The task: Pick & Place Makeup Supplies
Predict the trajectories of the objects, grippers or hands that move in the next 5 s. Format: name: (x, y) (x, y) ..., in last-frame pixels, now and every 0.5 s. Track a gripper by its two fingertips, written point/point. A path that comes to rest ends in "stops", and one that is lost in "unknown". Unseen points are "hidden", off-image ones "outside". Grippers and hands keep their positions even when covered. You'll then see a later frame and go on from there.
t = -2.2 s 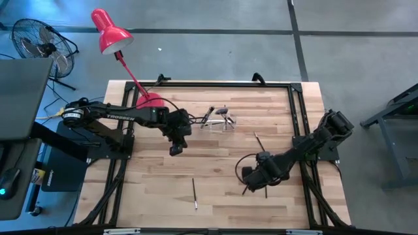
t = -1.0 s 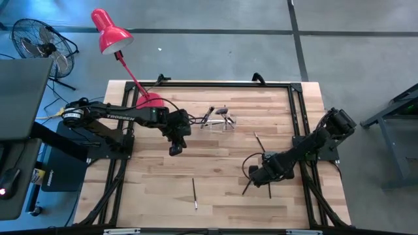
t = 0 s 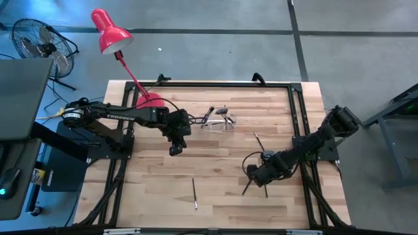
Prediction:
thin black makeup brush: (265, 183) hidden hidden hidden hidden hidden hidden hidden hidden (255, 163) (255, 163)
robot's left gripper: (186, 147)/(186, 147) (186, 147)/(186, 147) (186, 147)/(186, 147) (188, 146)/(188, 147) (190, 146)/(190, 146) (190, 146)/(190, 146) (191, 146)/(191, 146) (193, 145)/(193, 145) (193, 143)/(193, 143) (197, 139)/(197, 140) (198, 139)/(198, 139)
robot's right gripper: (264, 174)/(264, 174) (264, 174)/(265, 174) (263, 174)/(267, 174) (272, 179)/(275, 178) (272, 175)/(277, 174) (268, 174)/(272, 173) (260, 161)/(261, 161) (248, 151)/(248, 151) (243, 147)/(243, 147) (251, 153)/(254, 151) (251, 158)/(253, 154)

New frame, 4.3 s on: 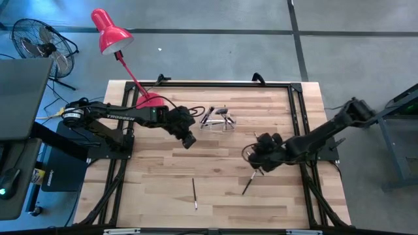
thin black makeup brush: (255, 163) (255, 163) (255, 163) (255, 163) (255, 163) (255, 163) (255, 163) (255, 160) (255, 156) stops
robot's left gripper: (196, 141)/(196, 141) (198, 139)/(198, 139) (198, 139)/(198, 139) (198, 138)/(198, 138) (198, 138)/(198, 138) (198, 138)/(198, 138) (198, 137)/(198, 137) (198, 137)/(198, 137) (198, 137)/(198, 137) (205, 138)/(205, 139) (207, 146)/(207, 147)
robot's right gripper: (252, 147)/(254, 145) (251, 158)/(253, 154) (252, 159)/(253, 155) (250, 161)/(251, 159) (252, 160)/(255, 155) (250, 160)/(253, 154) (250, 158)/(250, 157) (249, 155)/(249, 154) (248, 155)/(248, 155) (250, 158)/(251, 155) (254, 154)/(256, 149)

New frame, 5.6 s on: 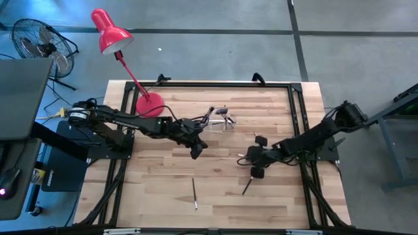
thin black makeup brush: (253, 158) (242, 158) (232, 158) (228, 157) (226, 156) (225, 156) (225, 156) (225, 156) (225, 157) stops
robot's left gripper: (208, 147)/(208, 147) (213, 151)/(213, 151) (214, 156)/(214, 159) (212, 153)/(212, 157) (211, 153)/(212, 157) (214, 154)/(214, 158) (217, 154)/(217, 158) (217, 155)/(217, 159) stops
robot's right gripper: (246, 160)/(246, 156) (238, 160)/(238, 160) (225, 159)/(225, 159) (222, 155)/(222, 155) (223, 157)/(223, 157) (221, 156)/(221, 156) (221, 156)/(221, 156) (222, 156)/(222, 156) (224, 156)/(224, 156) (231, 148)/(231, 148) (231, 159)/(232, 154)

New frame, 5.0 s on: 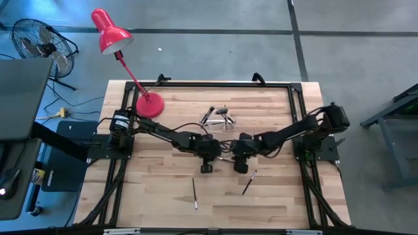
thin black makeup brush: (223, 159) (223, 159) (223, 159) (223, 159) (226, 158) (228, 149) (229, 138) (209, 114) (209, 113) (213, 116) (214, 118)
robot's left gripper: (215, 158)/(215, 158) (216, 157)/(216, 157) (216, 157)/(216, 157) (217, 157)/(217, 157) (220, 154)/(220, 157) (212, 143)/(213, 146) (196, 138)/(197, 141) (191, 125)/(192, 128) (188, 129)/(189, 132) stops
robot's right gripper: (231, 159)/(232, 154) (232, 162)/(233, 155) (231, 162)/(231, 161) (231, 162)/(231, 162) (234, 159)/(234, 159) (238, 154)/(238, 154) (232, 141)/(232, 141) (212, 117)/(212, 117) (211, 112)/(211, 112) stops

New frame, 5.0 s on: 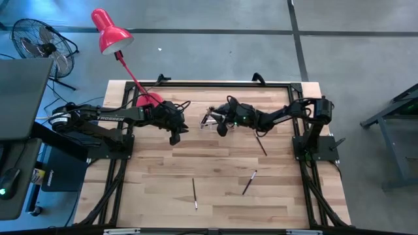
black brush with silver ferrule: (195, 194) (195, 194) (195, 194) (195, 194) (195, 194) (195, 194) (195, 194) (191, 190) (190, 185) (199, 177) (208, 169)
robot's left gripper: (188, 128)/(189, 131) (189, 127)/(189, 130) (192, 126)/(193, 129) (190, 148)/(192, 149) (192, 180)/(193, 180) (191, 182)/(198, 184) (189, 189)/(197, 190) (189, 189)/(191, 189) (189, 176)/(189, 176) (210, 155)/(210, 155) (211, 156)/(211, 156)
robot's right gripper: (210, 115)/(212, 111) (218, 109)/(220, 105) (237, 125)/(238, 124) (241, 139)/(241, 139) stops

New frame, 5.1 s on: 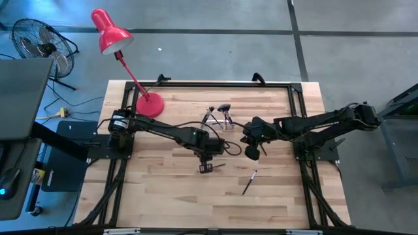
black brush with silver ferrule: (210, 168) hidden hidden (212, 168) (213, 170) (215, 171) (217, 171) stops
robot's left gripper: (210, 157)/(210, 157) (206, 167)/(207, 170) (200, 167)/(202, 172) (198, 171)/(198, 172) (197, 171)/(197, 171) (200, 171)/(200, 171) (201, 172)/(201, 172) (205, 170)/(205, 170) (205, 170)/(205, 170) (205, 171)/(205, 171) (205, 166)/(205, 170)
robot's right gripper: (240, 141)/(240, 141) (240, 142)/(240, 142) (240, 142)/(240, 142) (239, 149)/(239, 149) (230, 166)/(230, 164) (224, 172)/(223, 166) (221, 170)/(220, 163) (222, 170)/(221, 164) (224, 170)/(223, 167) stops

